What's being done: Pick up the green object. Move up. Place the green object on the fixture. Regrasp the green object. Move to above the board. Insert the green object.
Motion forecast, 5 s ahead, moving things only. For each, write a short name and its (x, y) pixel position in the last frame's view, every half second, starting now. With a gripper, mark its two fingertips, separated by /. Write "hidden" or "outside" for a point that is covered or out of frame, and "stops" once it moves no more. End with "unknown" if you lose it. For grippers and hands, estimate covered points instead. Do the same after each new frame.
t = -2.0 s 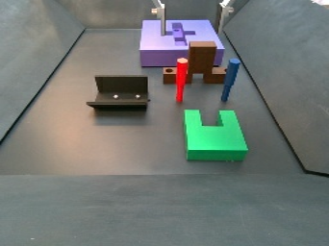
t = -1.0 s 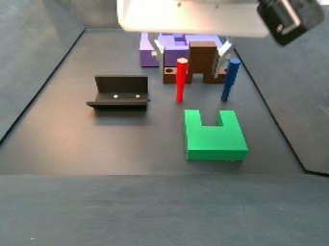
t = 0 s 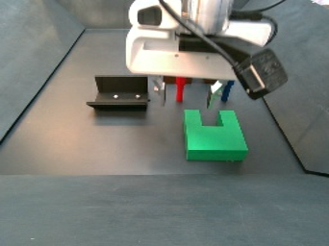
green U-shaped block: (214, 136) (214, 136) (214, 136) (212, 136) (213, 137) (214, 138) (213, 134) (220, 121) (205, 107) (187, 93) (170, 84)
gripper: (163, 103)/(205, 107) (167, 113)/(207, 115) (169, 119)/(209, 121) (180, 120)/(197, 121) (180, 120)/(198, 121) (181, 121)/(199, 122) (179, 117)/(198, 118) (184, 101)/(203, 103) (171, 91)/(191, 92) (154, 75)/(174, 76) (140, 65)/(160, 66)

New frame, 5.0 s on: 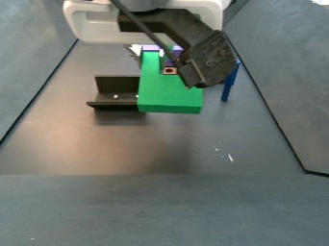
green U-shaped block: (170, 84) (157, 79) (146, 74) (136, 65) (127, 75) (120, 74) (118, 74) (116, 75) (116, 78) (118, 81) (119, 82)
gripper: (140, 65)/(160, 66) (127, 57)/(148, 59) (114, 50)/(135, 52) (106, 42)/(126, 43) (100, 53)/(118, 54) (94, 51)/(112, 53) (85, 39)/(104, 40) (86, 50)/(103, 50) (90, 60)/(107, 60) (86, 64)/(116, 65) (77, 46)/(116, 48)

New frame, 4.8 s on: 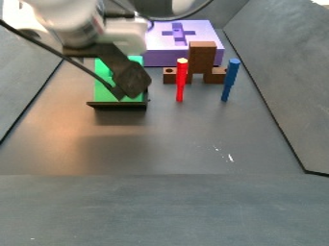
gripper: (81, 60)/(119, 61) (80, 44)/(118, 47) (85, 53)/(123, 52) (83, 59)/(124, 58) (75, 56)/(119, 58) (69, 46)/(113, 47) (81, 47)/(121, 45) (83, 54)/(122, 52) (80, 66)/(118, 64) (80, 70)/(118, 68) (92, 69)/(109, 68)

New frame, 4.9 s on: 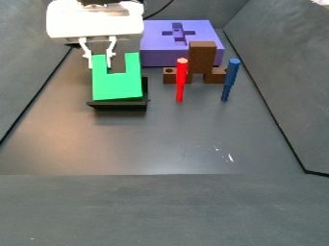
green U-shaped block: (117, 79) (117, 79) (118, 79) (112, 53) hidden hidden hidden hidden hidden hidden (168, 6)
gripper: (91, 69)/(108, 68) (93, 69)/(109, 68) (93, 69)/(110, 68) (88, 58)/(106, 57) outside outside outside outside outside outside outside

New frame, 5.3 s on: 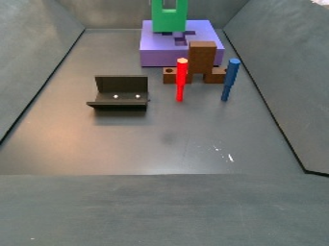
green U-shaped block: (170, 14) (177, 17) (181, 18) (179, 16) (177, 14) (176, 14) (177, 14) (178, 14) (179, 15) (179, 16) (179, 18)
gripper: (149, 1)/(161, 1) (157, 5)/(170, 6) (161, 4)/(174, 5) (156, 1)/(168, 1) outside/(168, 0) (156, 1)/(169, 1) (157, 2)/(170, 2) (157, 2)/(170, 3) (158, 1)/(171, 1) (159, 4)/(171, 4) (160, 5)/(172, 5)

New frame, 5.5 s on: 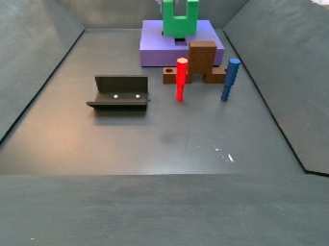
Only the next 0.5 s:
green U-shaped block: (180, 21) (179, 29)
gripper: (160, 9)/(172, 9) (159, 23)/(171, 22)

